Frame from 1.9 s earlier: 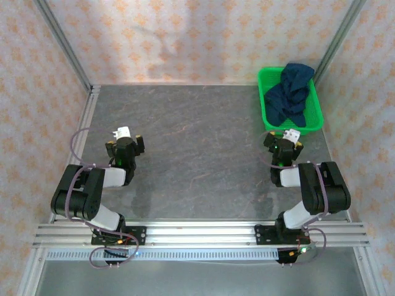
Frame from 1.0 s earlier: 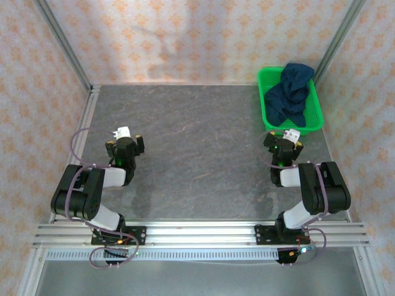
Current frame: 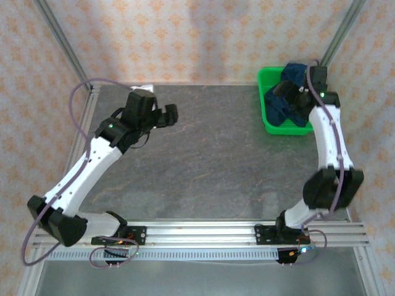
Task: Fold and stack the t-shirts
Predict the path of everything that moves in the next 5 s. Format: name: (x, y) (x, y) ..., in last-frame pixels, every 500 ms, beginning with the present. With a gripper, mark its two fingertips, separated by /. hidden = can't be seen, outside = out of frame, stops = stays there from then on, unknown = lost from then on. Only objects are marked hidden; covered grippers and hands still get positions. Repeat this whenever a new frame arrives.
navy blue t-shirt: (289, 96) (289, 96) (289, 96) (282, 80) (254, 62) (201, 137) (206, 157) (206, 157) (209, 158) (196, 137) (186, 131)
robot's left gripper: (146, 113)/(171, 110) (160, 119)/(184, 119) (143, 134)/(168, 132) (138, 127)/(164, 123) (112, 81)/(139, 72) (94, 95)/(123, 87) (129, 155)/(152, 148) (156, 166)/(176, 158) (183, 166)/(186, 165) (164, 119)/(164, 119) (127, 104)/(127, 104)
robot's right gripper: (279, 93)/(297, 108) (277, 100)/(288, 113) (278, 108)/(278, 108) (292, 46)/(292, 46) outside (228, 62)/(228, 62) (253, 121)/(253, 121) (253, 122)/(253, 122) (254, 124)/(254, 124) (261, 108)/(261, 108) (270, 98)/(270, 98)

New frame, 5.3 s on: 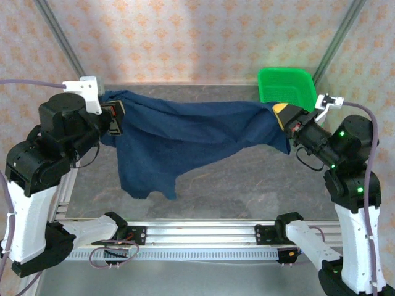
navy blue t-shirt: (181, 134) (192, 146) (192, 148) (191, 150) (191, 150) (191, 149) (188, 149) (184, 154) (185, 154) (185, 154) (199, 143)
robot's left gripper: (120, 103)/(120, 103) (152, 107)/(152, 107) (150, 108)/(173, 108) (133, 173)/(151, 164) (144, 194)/(155, 187) (150, 185)/(150, 185) (138, 178)/(138, 178) (134, 183)/(134, 183) (134, 183)/(134, 183) (134, 183)/(134, 183) (128, 165)/(128, 165)
robot's right gripper: (274, 106)/(274, 106) (256, 125)/(256, 125) (249, 118)/(261, 128) (255, 135)/(272, 147) (251, 152)/(268, 164) (253, 154)/(270, 163) (266, 149)/(275, 155) (265, 157)/(270, 165) (260, 155)/(265, 162) (262, 157)/(263, 158) (274, 111)/(274, 111)

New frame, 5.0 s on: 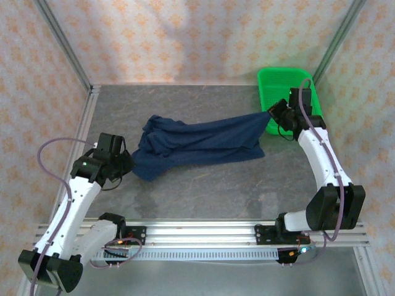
navy blue t-shirt: (199, 143) (204, 147) (201, 150) (201, 150) (201, 150) (200, 149) (198, 147) (199, 144) (195, 141) (183, 137) (190, 130)
robot's left gripper: (128, 165)/(128, 165) (119, 166)/(119, 166) (123, 166)/(123, 166) (127, 167)/(127, 167) (126, 168)/(126, 168) (126, 168)/(126, 168) (123, 161)/(123, 161) (120, 153)/(120, 153) (117, 142)/(117, 142) (105, 130)/(105, 130) (105, 128)/(105, 128)
robot's right gripper: (274, 111)/(274, 111) (278, 93)/(278, 93) (254, 84)/(265, 93) (255, 172)/(263, 177) (255, 172)/(260, 176) (255, 171)/(259, 174) (259, 153)/(259, 153) (264, 153)/(264, 153) (265, 134)/(265, 134) (278, 114)/(278, 114) (275, 119)/(275, 119)

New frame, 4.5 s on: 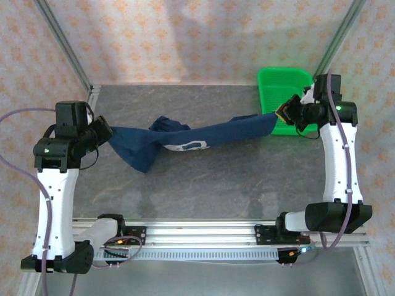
navy blue t-shirt: (183, 137) (190, 130) (193, 125) (193, 123) (181, 85) (175, 71) (182, 104) (190, 138) (193, 153) (194, 158) (194, 160)
robot's left gripper: (105, 130)/(105, 130) (105, 128)/(105, 128) (78, 81)/(78, 81) (84, 72)/(84, 72) (99, 26)/(99, 26) (73, 21)/(73, 21) (110, 141)/(110, 141) (114, 189)/(114, 189) (114, 191)/(114, 191) (108, 199)/(118, 186) (110, 202)/(120, 188)
robot's right gripper: (278, 113)/(278, 114) (275, 119)/(275, 119) (289, 76)/(289, 76) (286, 64)/(286, 64) (274, 31)/(274, 31) (279, 37)/(279, 37) (268, 138)/(268, 138) (273, 174)/(273, 174) (274, 186)/(274, 186) (275, 181)/(283, 191) (262, 197)/(269, 205)

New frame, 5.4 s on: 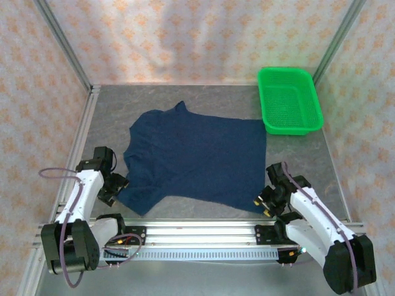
navy blue t-shirt: (194, 160) (194, 161) (194, 157) (195, 149) (197, 145) (197, 144) (197, 144) (197, 144) (197, 143) (197, 143) (196, 146)
robot's left gripper: (113, 201)/(123, 188) (121, 198)/(122, 197) (120, 187)/(120, 187) (122, 161)/(122, 161) (127, 144)/(127, 144) (137, 124)/(137, 124) (144, 122)/(144, 122) (124, 126)/(141, 113) (131, 166)/(141, 157) (134, 164)/(139, 159) (131, 165)/(131, 165)
robot's right gripper: (258, 204)/(265, 211) (260, 208)/(260, 208) (265, 192)/(265, 192) (268, 189)/(268, 189) (270, 175)/(270, 175) (269, 172)/(269, 172) (269, 167)/(269, 167) (268, 147)/(281, 158) (258, 172)/(267, 181) (259, 175)/(264, 180) (272, 178)/(272, 178)

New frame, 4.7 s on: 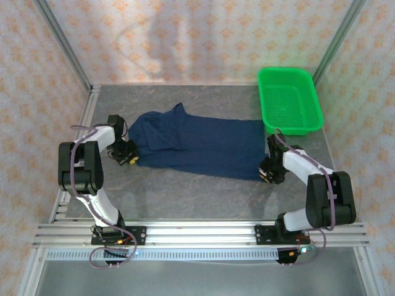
navy blue t-shirt: (197, 143) (196, 148) (194, 154) (192, 159) stops
robot's left gripper: (134, 160)/(134, 160) (129, 171)/(129, 171) (116, 183)/(127, 174) (136, 165)/(145, 156) (140, 171)/(146, 165) (141, 169)/(146, 164) (144, 164)/(147, 160) (146, 160)/(146, 160) (149, 145)/(149, 145) (163, 136)/(163, 136) (165, 136)/(168, 134)
robot's right gripper: (265, 177)/(266, 178) (274, 183)/(274, 183) (270, 178)/(281, 187) (242, 146)/(259, 156) (233, 149)/(250, 157) (234, 154)/(251, 161) (234, 154)/(251, 162) (235, 154)/(252, 162) (235, 154)/(253, 162) (235, 156)/(252, 164) (235, 157)/(252, 166)

